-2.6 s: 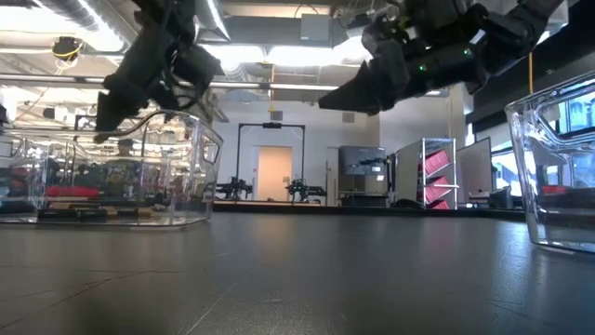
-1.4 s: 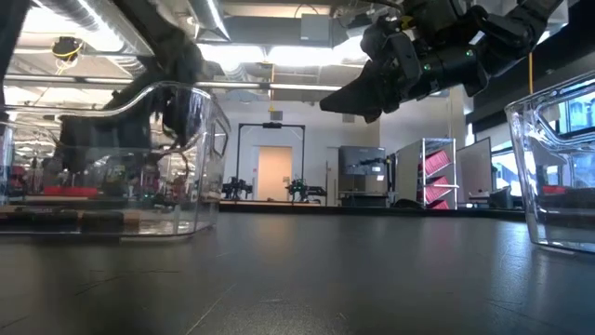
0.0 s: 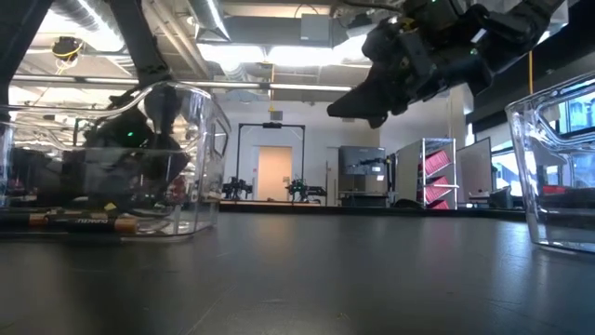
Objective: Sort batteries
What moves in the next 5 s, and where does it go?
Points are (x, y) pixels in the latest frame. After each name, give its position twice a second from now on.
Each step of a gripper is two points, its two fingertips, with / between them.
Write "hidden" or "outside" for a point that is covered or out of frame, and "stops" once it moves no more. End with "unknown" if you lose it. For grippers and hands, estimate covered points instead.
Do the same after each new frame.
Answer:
black and copper battery: hidden hidden hidden (220, 95) (134, 123) (46, 160) (20, 206) (33, 213) (39, 211) stops
left gripper: (113, 216)/(126, 216) (148, 176)/(159, 176) (183, 136)/(192, 135) (218, 97)/(224, 95) (116, 127)/(125, 126) (11, 167)/(20, 166) (0, 208)/(7, 208) (19, 216)/(30, 214) (125, 126)/(144, 126) (147, 174)/(159, 173) (155, 202)/(163, 201)
right gripper: (328, 115)/(327, 108) (340, 118)/(338, 111) (351, 120)/(349, 114) (363, 123)/(360, 116) (346, 112)/(344, 106) (336, 106)/(335, 100) stops

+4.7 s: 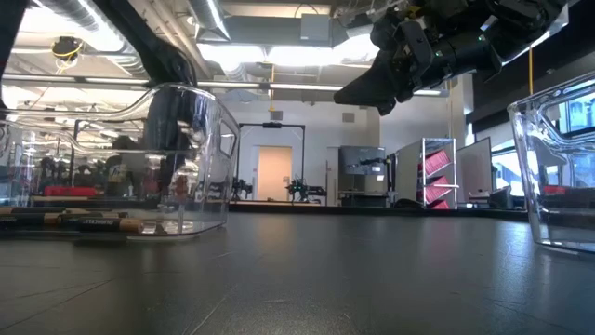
black and copper battery: (154, 215) (154, 215) (152, 203) (139, 183) (125, 165) (99, 161) (82, 183) (78, 198) (74, 209) stops
left gripper: (156, 194)/(165, 192) (153, 208)/(162, 207) (149, 205)/(156, 204) (137, 186)/(145, 185) (125, 172)/(134, 171) (101, 170)/(111, 168) (99, 161)/(108, 159) (113, 139)/(122, 136) (128, 131)/(138, 127) (144, 174)/(159, 173) (159, 213)/(176, 213)

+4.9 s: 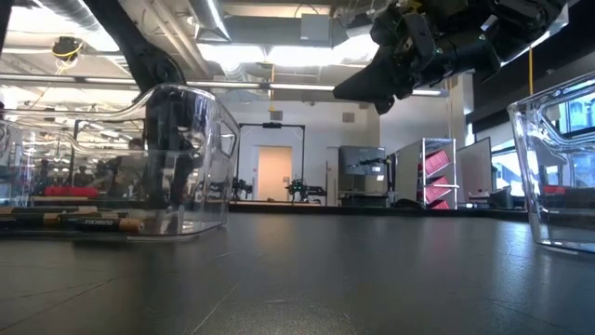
silver battery: (174, 215) (191, 206) (316, 150) (363, 216) (363, 219) (363, 219) (373, 202) (383, 183) hidden hidden (575, 238)
left gripper: (158, 212)/(177, 212) (185, 208)/(192, 207) (310, 154)/(315, 152) (352, 221)/(357, 219) (331, 198)/(338, 195) (261, 123)/(271, 114) (232, 118)/(238, 109) stops
right gripper: (335, 98)/(333, 91) (354, 109)/(351, 103) (403, 97)/(399, 90) (430, 138)/(425, 131) (411, 181)/(405, 176) (352, 208)/(342, 205) (370, 206)/(362, 202) (380, 187)/(375, 183) outside outside outside

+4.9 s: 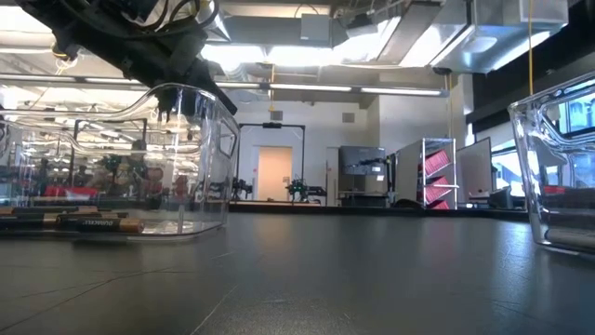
clear plastic bin: (569, 166) (569, 166) (569, 166) (550, 173) (441, 177) (400, 182) (380, 185) (370, 182) (367, 178) (367, 186) (367, 186)
silver battery: (575, 238) (575, 239) (575, 239) (558, 233) (416, 220) (382, 214) (361, 212) (353, 210) (350, 207) (351, 211) (351, 211)
left gripper: (232, 116)/(238, 110) (232, 112)/(239, 105) (231, 109)/(237, 103) (231, 109)/(237, 103) (231, 109)/(237, 103) (231, 109)/(237, 103) (232, 112)/(238, 106) (232, 113)/(239, 107) (232, 114)/(238, 109) (225, 113)/(232, 107) (166, 91)/(174, 86)
right gripper: outside outside (593, 126)/(591, 115) (549, 153)/(540, 151) (427, 161)/(419, 158) (396, 171)/(390, 168) (377, 176)/(372, 173) (363, 170)/(357, 167) (355, 157)/(349, 153) (350, 133)/(342, 129) (322, 104)/(312, 99)

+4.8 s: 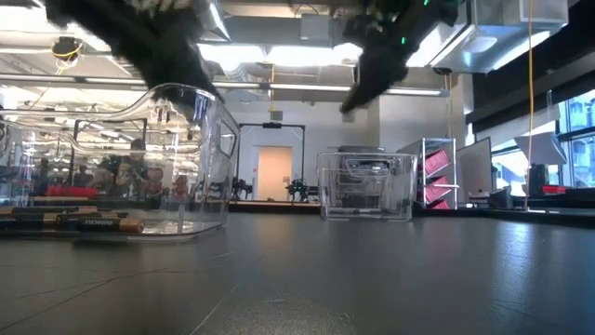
clear plastic bin: (113, 168) (113, 168) (113, 168) (117, 167) (152, 162) (234, 171) (240, 175) (238, 175) (238, 175) (241, 169) (261, 174)
black and copper battery: (39, 211) (39, 211) (39, 211) (42, 212) (82, 215) (195, 207) (202, 212) (200, 213) (200, 213) (211, 212) (244, 211)
black and copper battery: (74, 209) (74, 209) (74, 209) (77, 211) (110, 213) (208, 204) (214, 211) (213, 212) (213, 212) (221, 211) (254, 210)
left gripper: (216, 109)/(225, 102) (91, 65)/(99, 61) (40, 101)/(44, 96) (16, 132)/(20, 129) (104, 140)/(123, 153) (215, 155)/(221, 152) (239, 162)/(248, 160) (234, 114)/(241, 111) (181, 121)/(191, 116) (155, 144)/(166, 137) (151, 160)/(162, 153)
right gripper: (346, 114)/(339, 110) (286, 87)/(271, 82) (309, 113)/(290, 109) (333, 139)/(312, 136) (371, 164)/(349, 160) (405, 173)/(384, 173) (366, 144)/(351, 144) (287, 92)/(277, 89) (252, 145)/(244, 140) (240, 151)/(234, 146) (258, 160)/(253, 156)

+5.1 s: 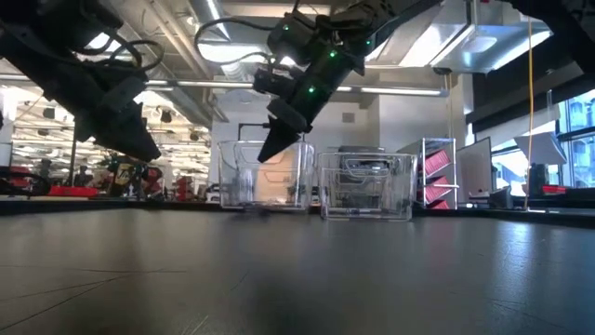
left gripper: (151, 163)/(162, 156) (151, 168)/(162, 162) (172, 137)/(182, 127) (193, 106)/(202, 92) (182, 90)/(188, 75) (161, 88)/(163, 73) (161, 94)/(160, 80) (166, 97)/(162, 83) (167, 99)/(163, 85) stops
right gripper: (262, 163)/(258, 159) (272, 169)/(268, 166) (336, 133)/(332, 128) (399, 96)/(396, 90) (449, 67)/(450, 55) (465, 63)/(472, 48) (466, 70)/(476, 55) (465, 77)/(474, 61) (459, 94)/(465, 80) (456, 106)/(460, 94) (456, 106)/(460, 94)

